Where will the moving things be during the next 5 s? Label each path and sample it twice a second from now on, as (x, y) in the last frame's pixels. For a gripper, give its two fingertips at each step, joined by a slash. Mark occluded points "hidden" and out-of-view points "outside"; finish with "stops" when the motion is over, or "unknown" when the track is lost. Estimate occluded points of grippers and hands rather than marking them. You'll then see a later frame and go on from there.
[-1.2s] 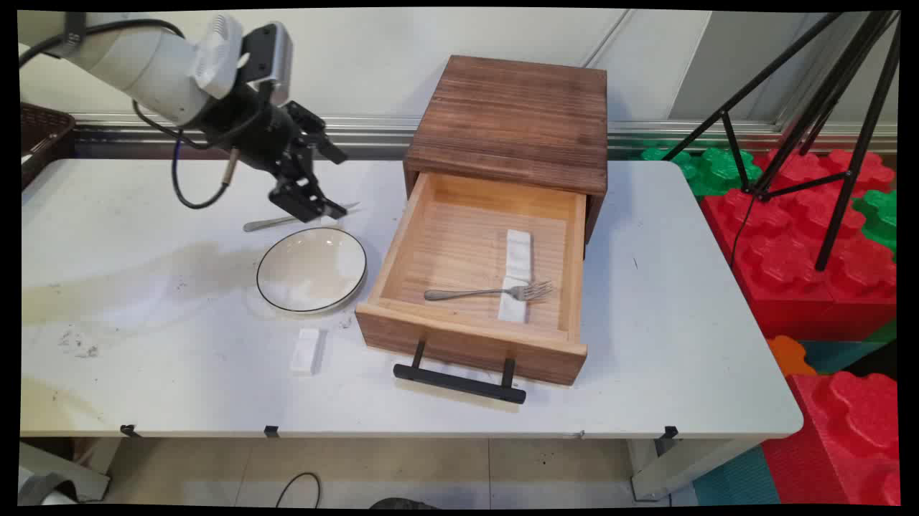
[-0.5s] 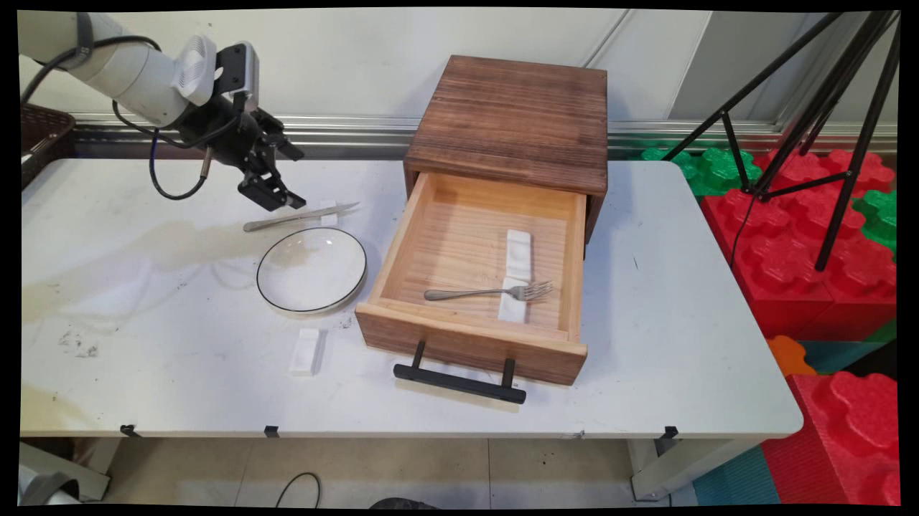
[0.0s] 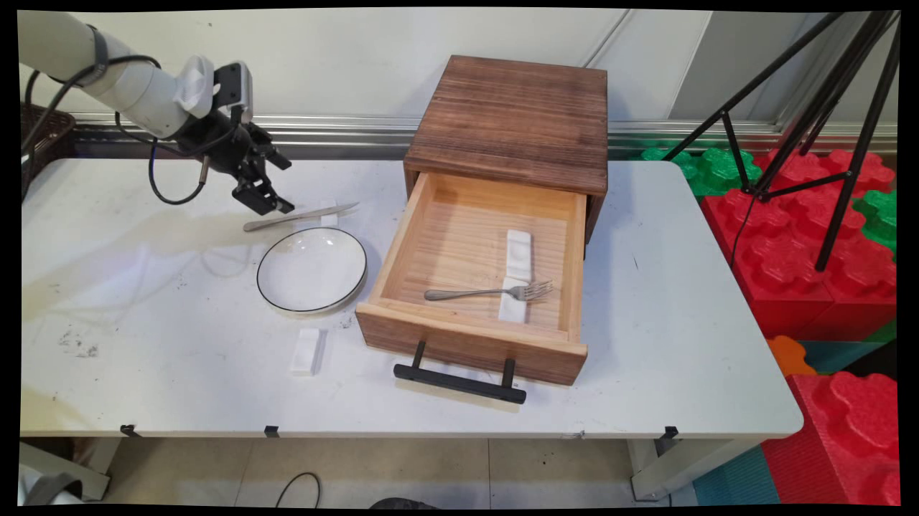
silver table knife: (300, 216) (300, 216) (300, 216) (300, 216) (300, 216) (300, 215) (296, 214) (288, 206) (279, 196) (277, 184) (293, 170)
black robot gripper: (292, 209)/(289, 165) (292, 216)/(289, 175) (292, 223)/(290, 185) (293, 228)/(292, 192) (294, 232)/(294, 198) (297, 222)/(297, 210) (293, 218)/(293, 211) (285, 211)/(285, 204) (276, 202)/(276, 194) (273, 191)/(273, 183) (288, 178)/(288, 168)

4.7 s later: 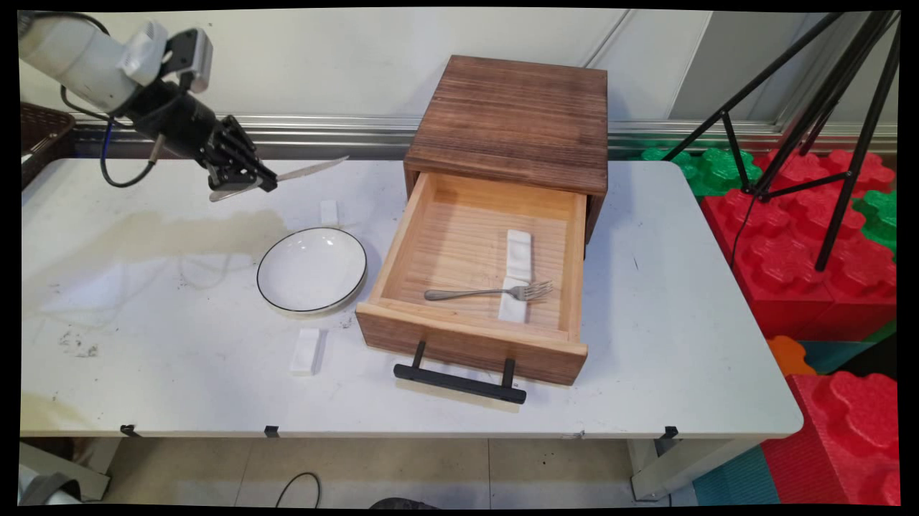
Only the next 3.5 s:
silver table knife: (279, 178) (305, 163) (368, 169) (435, 195) (480, 214) (500, 223) (505, 232) (504, 239)
black robot gripper: (274, 185)/(274, 176) (300, 171)/(300, 162) (359, 179)/(359, 168) (425, 205)/(426, 193) (470, 222)/(470, 212) (492, 231)/(492, 221) (499, 239)/(499, 230) (497, 245)/(497, 236)

